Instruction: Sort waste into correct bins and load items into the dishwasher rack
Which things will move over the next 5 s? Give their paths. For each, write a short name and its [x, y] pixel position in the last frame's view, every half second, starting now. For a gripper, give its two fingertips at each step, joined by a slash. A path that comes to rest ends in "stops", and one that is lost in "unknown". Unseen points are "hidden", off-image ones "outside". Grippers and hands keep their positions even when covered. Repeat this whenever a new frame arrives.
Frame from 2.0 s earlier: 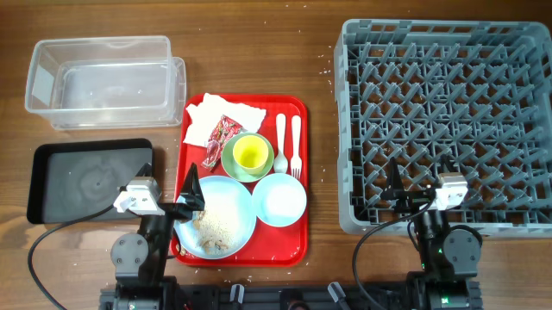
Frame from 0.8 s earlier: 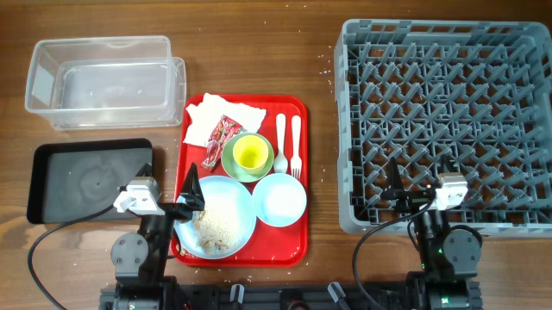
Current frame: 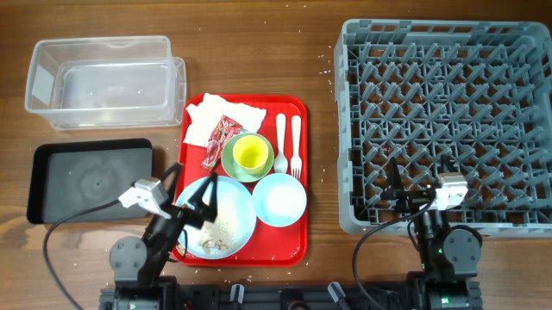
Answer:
white paper napkin: [231, 118] [231, 118] [232, 118] [233, 119] [231, 119] [218, 111] [167, 69] [116, 28] [134, 90] stops
red candy wrapper: [221, 141] [221, 141] [221, 141] [221, 141] [223, 141] [225, 141] [229, 137] stops
robot's left gripper: [178, 163]/[213, 172] [174, 107]/[214, 102] [194, 80]/[222, 72] [202, 109]/[226, 102] [211, 117]/[211, 117] [229, 102]/[229, 102] [204, 63]/[204, 63] [91, 30]/[92, 29] [116, 57]/[139, 34] [218, 117]/[247, 111] [218, 131]/[246, 129]

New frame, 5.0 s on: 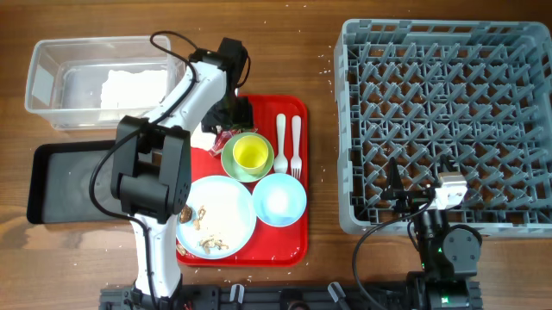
crumpled white napkin: [204, 125] [204, 125] [204, 125] [204, 125] [204, 125] [205, 126] hidden [84, 93] stops
red candy wrapper: [231, 135] [231, 129] [202, 67] [121, 81] [104, 84] stops
robot's left gripper: [218, 131]/[246, 129] [232, 130]/[232, 130] [190, 64]/[190, 64] [88, 76]/[103, 49] [190, 92]/[211, 83] [208, 128]/[222, 125] [160, 35]/[160, 35] [86, 72]/[112, 46] [31, 111]/[64, 63] [13, 116]/[41, 65] outside/[1, 82]
robot's right gripper: [392, 159]/[440, 156] [392, 159]/[440, 156] [392, 159]/[440, 156] [392, 159]/[440, 156] [392, 159]/[440, 156] [392, 159]/[440, 156] [392, 159]/[440, 156] [392, 159]/[440, 156] [393, 159]/[442, 155] [341, 211]/[378, 171] [359, 125]/[397, 79]

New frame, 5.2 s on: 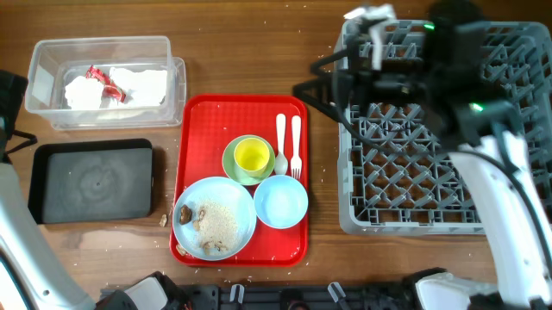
yellow cup: [251, 156] hidden hidden hidden hidden [417, 107] [417, 110] stops
green bowl: [248, 160] [248, 160] [247, 160] [247, 159] [247, 159] [247, 159] [247, 159] [247, 159] [247, 159] [253, 149] [299, 97]
robot's right gripper: [295, 94]/[311, 71] [222, 160]/[245, 147] [236, 163]/[237, 162] [420, 77]/[420, 77] [414, 80]/[414, 81] [462, 105]/[466, 110] [402, 82]/[403, 82] [408, 88]/[423, 93] [214, 158]/[239, 150] [222, 164]/[226, 163] [330, 53]/[330, 53]

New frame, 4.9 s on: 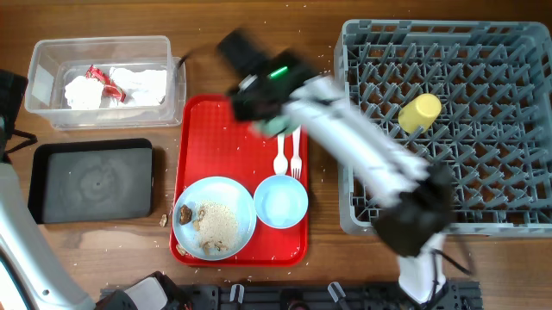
green bowl: [276, 112] [363, 57] [408, 42] [416, 60] [423, 76] [423, 76] [423, 76] [423, 76] [423, 76] [423, 76] hidden
light blue bowl: [280, 201] [280, 201] [280, 201] [280, 201] [280, 201] [280, 201] [280, 201] [280, 201] [280, 201] [303, 187] [372, 142]
robot's right gripper: [248, 112]/[248, 112] [418, 31]/[418, 31] [415, 29]/[415, 29] [475, 58]/[481, 75] [432, 66]/[433, 66] [435, 80]/[435, 80] [432, 88]/[432, 88] [365, 79]/[403, 83] [249, 182]/[279, 191] [257, 190]/[264, 192] [308, 128]/[308, 128]

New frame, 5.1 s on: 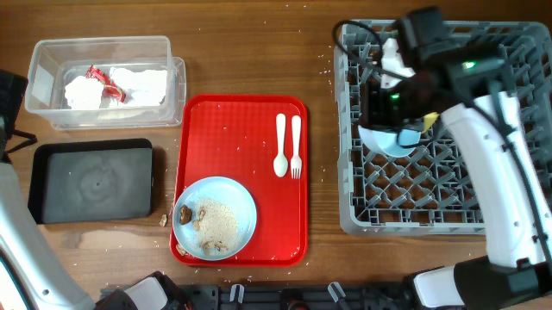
light blue bowl: [390, 130] [402, 128] [413, 132] [424, 143] [430, 158] [432, 168] stops
white plastic spoon: [280, 146] [280, 146] [280, 146] [280, 146] [280, 146] [280, 146] [280, 146] [280, 146] [282, 137] [303, 111] [392, 78]
robot's right gripper: [360, 122]/[360, 122] [400, 133]/[400, 133] [408, 129]/[408, 129] [434, 162]/[444, 171] [446, 132]/[446, 133] [453, 169]/[453, 169] [303, 133]/[336, 133] [261, 135]/[284, 135] [270, 148]/[283, 148] [302, 105]/[303, 105] [397, 79]/[398, 79]

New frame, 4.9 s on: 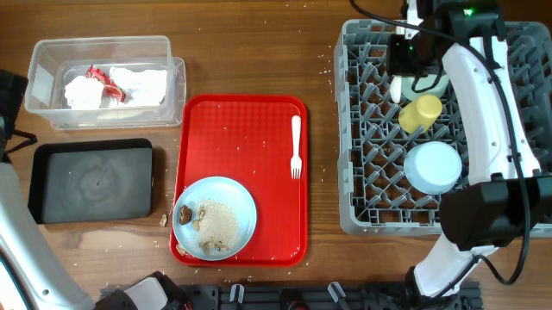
white plastic spoon: [398, 67] [372, 123] stops
white plastic fork: [296, 147] [296, 147] [296, 147] [293, 147] [290, 147] [321, 114] [383, 104] [384, 121] stops
robot's left gripper: outside/[1, 82] outside/[1, 82] outside/[2, 82] outside/[2, 82] outside/[2, 82] outside/[1, 82] outside/[2, 82] outside/[2, 82] outside/[5, 81] [165, 166]/[204, 131] [236, 202]/[259, 188]
robot's right gripper: [399, 69]/[400, 69] [373, 104]/[395, 104] [276, 123]/[297, 126] [283, 144]/[301, 146] [283, 150]/[297, 150] [317, 108]/[318, 108] [386, 107]/[398, 108] [329, 92]/[368, 95] [449, 71]/[481, 106] stops

